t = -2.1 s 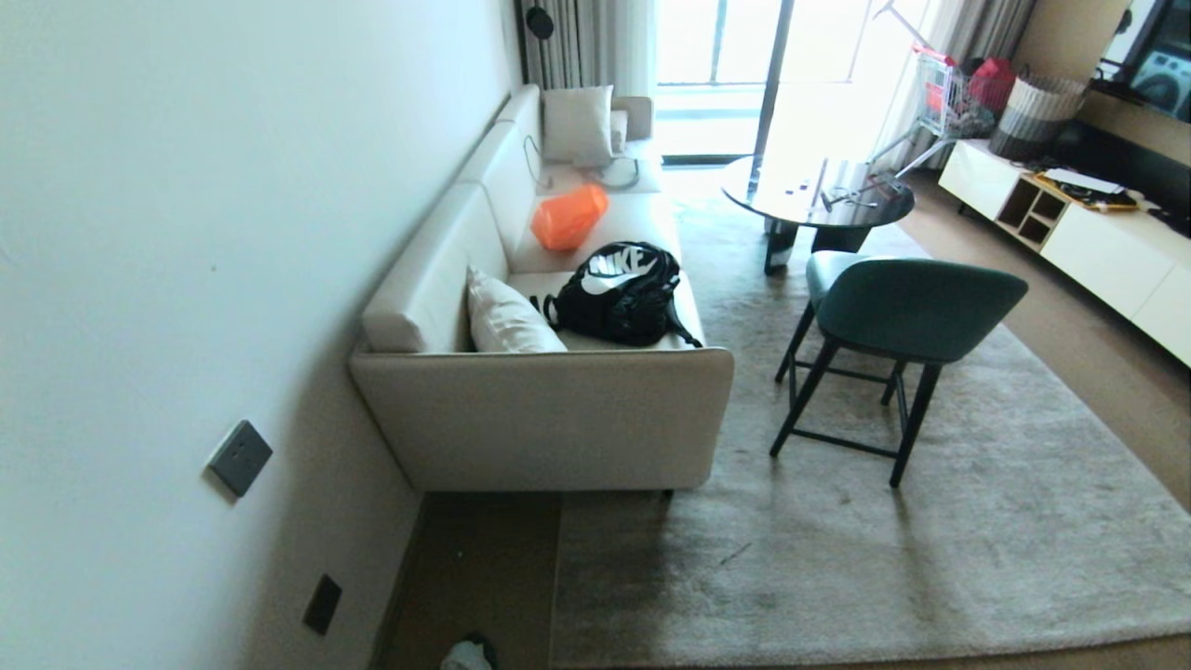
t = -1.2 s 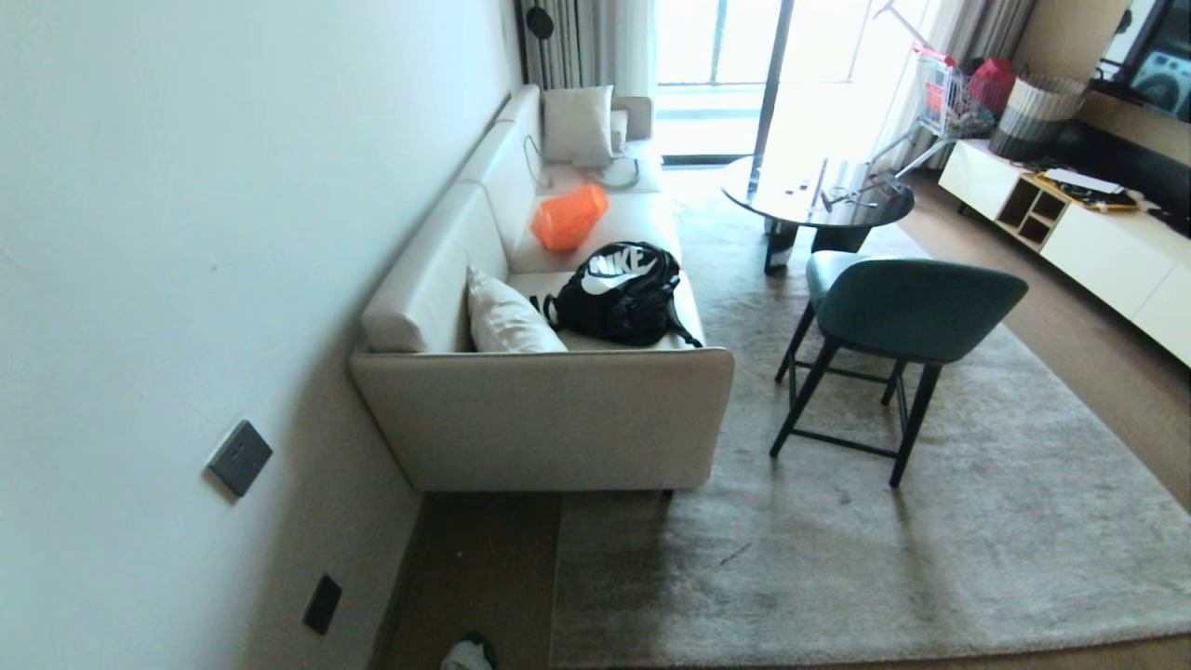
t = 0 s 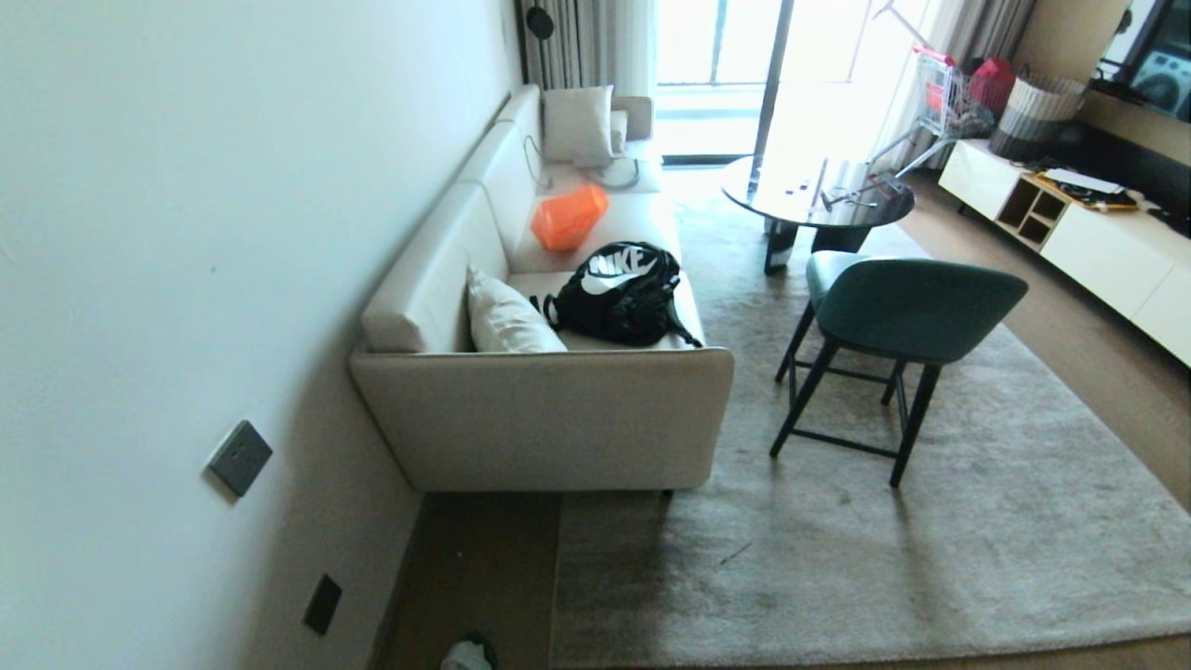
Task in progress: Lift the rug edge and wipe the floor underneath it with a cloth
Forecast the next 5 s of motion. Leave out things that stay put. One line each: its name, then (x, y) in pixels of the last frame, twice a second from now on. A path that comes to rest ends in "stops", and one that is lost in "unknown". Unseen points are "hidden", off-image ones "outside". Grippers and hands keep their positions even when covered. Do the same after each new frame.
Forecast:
gray and dark green cloth: (467, 657) (467, 657) (467, 657) (467, 657) (465, 656) (462, 654) (458, 650) (451, 645) (442, 637) (434, 629) (428, 622)

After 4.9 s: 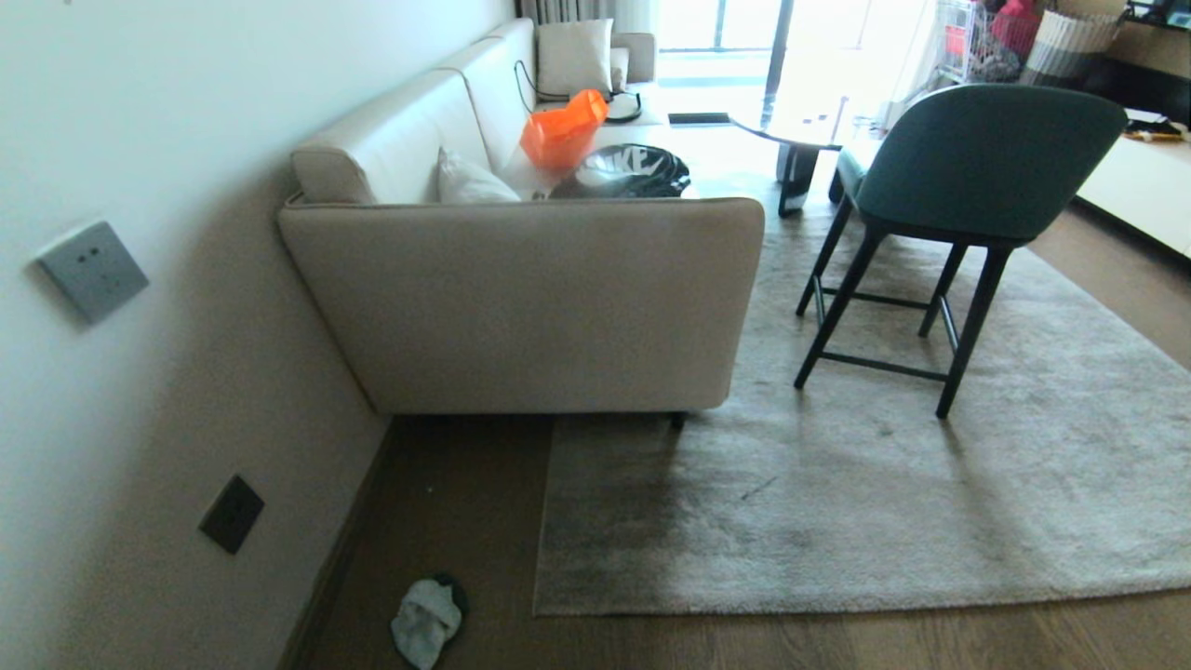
gray and dark green cloth: (428, 622) (427, 621) (426, 620) (426, 613) (426, 606) (426, 592) (423, 565) (419, 538) (414, 512) (408, 489) (398, 466)

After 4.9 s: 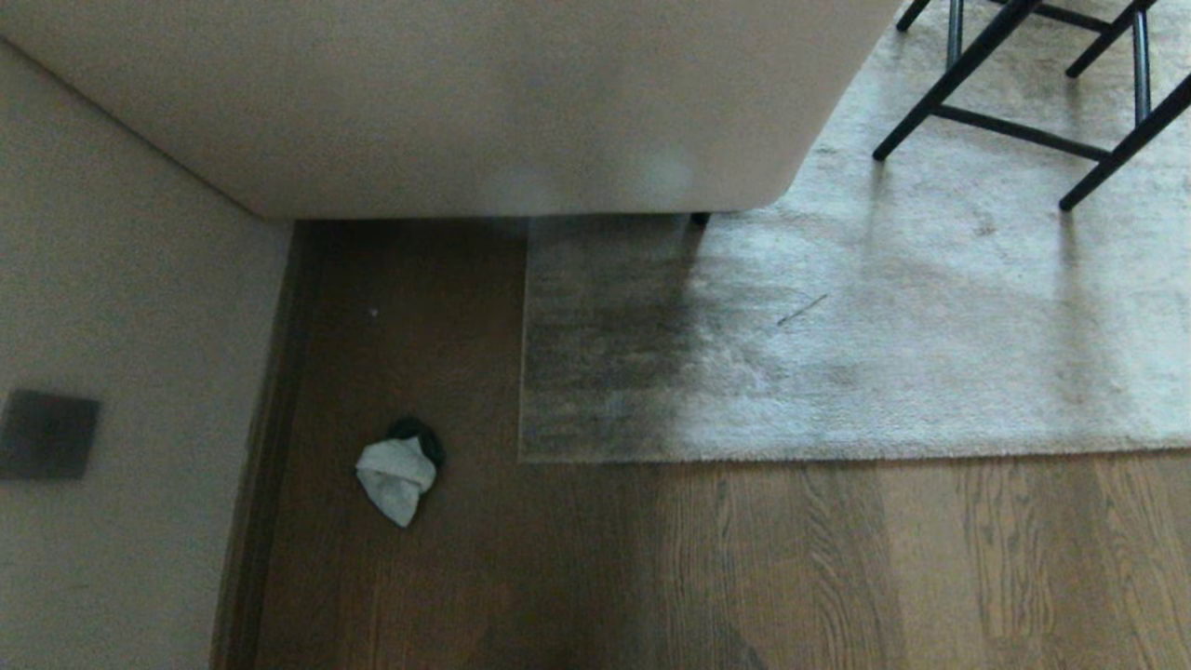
gray and dark green cloth: (400, 469) (387, 448) (373, 426) (354, 407) (332, 389) (305, 374) (294, 367) stops

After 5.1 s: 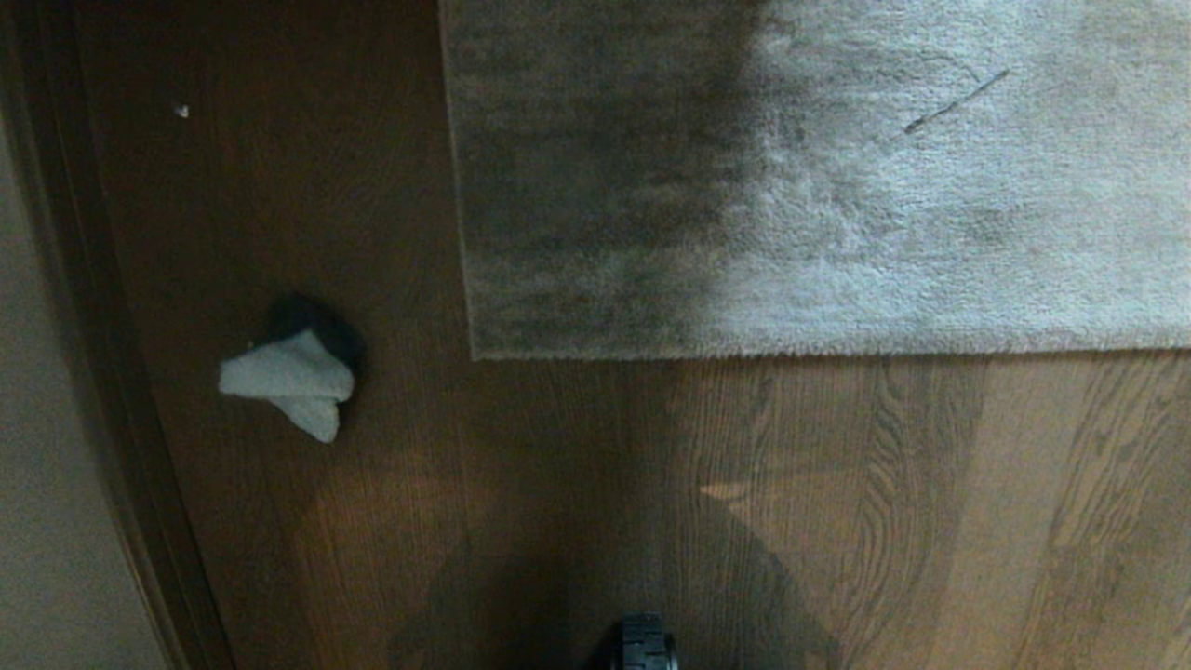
robot's left gripper: outside outside outside (169, 600) (221, 544) (243, 533) (265, 506) (283, 479) (287, 481) (294, 464) (297, 461)

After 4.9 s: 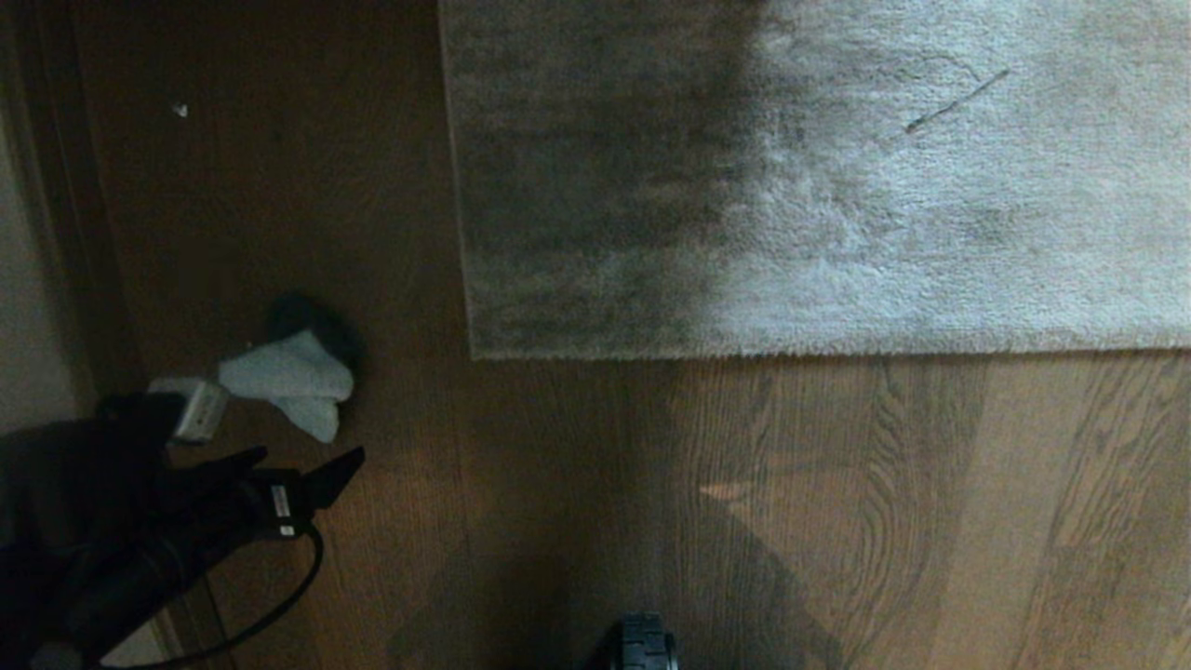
gray and dark green cloth: (294, 367) (294, 367) (294, 367) (294, 367) (294, 367) (291, 365) (286, 362) (281, 355) (259, 350) (221, 346) (204, 385)
robot's left gripper: (296, 461) (303, 465) (309, 437) (305, 426) (310, 406) (300, 375) (294, 368) (294, 360) (280, 343) (237, 339) (214, 378)

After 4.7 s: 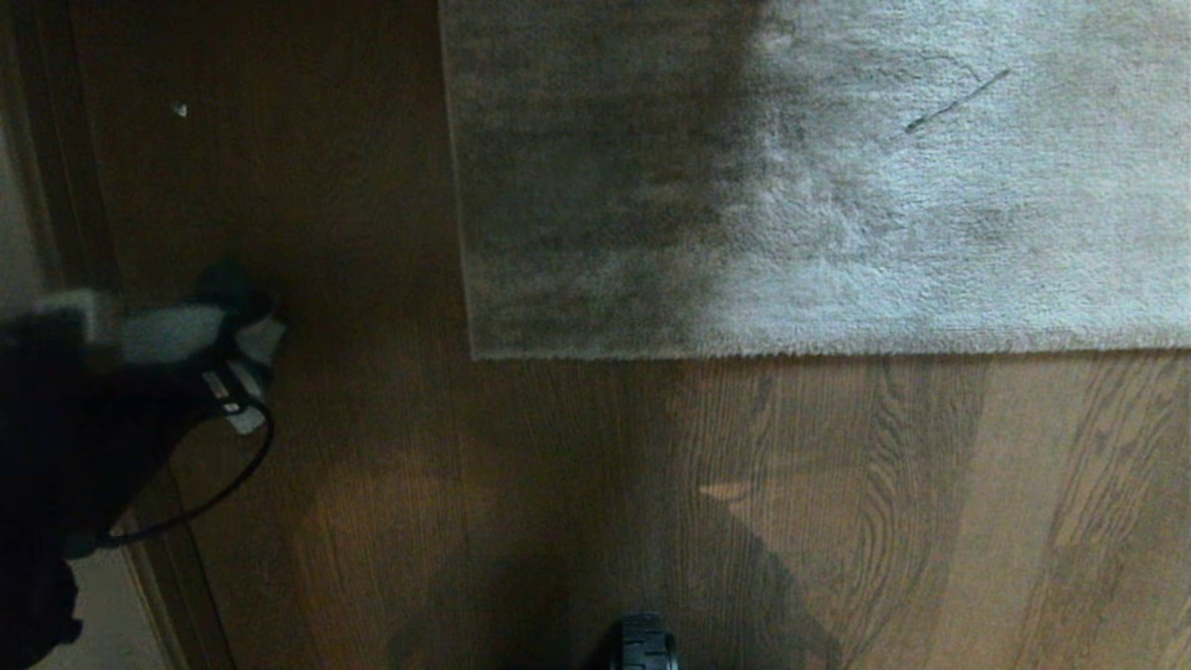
gray and dark green cloth: (208, 344) (201, 405) (191, 479) (182, 577) (170, 635) (145, 643) (117, 638) (102, 635) stops
robot's left gripper: (215, 351) (217, 398) (197, 480) (169, 612) outside outside outside stops

